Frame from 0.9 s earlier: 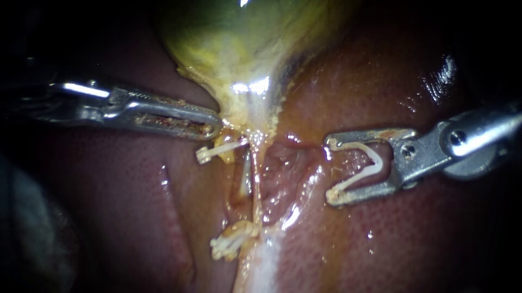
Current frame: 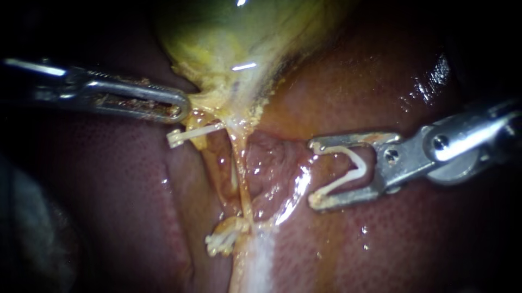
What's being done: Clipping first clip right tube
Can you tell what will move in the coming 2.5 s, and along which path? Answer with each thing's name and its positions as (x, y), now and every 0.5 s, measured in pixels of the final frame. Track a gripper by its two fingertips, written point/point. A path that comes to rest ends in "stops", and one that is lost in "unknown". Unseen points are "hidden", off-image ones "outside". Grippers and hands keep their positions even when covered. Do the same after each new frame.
white surgical clip: (339, 173) (284, 196) (257, 202) (242, 214) (242, 233) (238, 232)
right gripper: (312, 145)/(312, 202) (260, 174)/(254, 224) (241, 179)/(228, 224) (220, 195)/(213, 239) (215, 215)/(212, 258) (210, 217)/(206, 253)

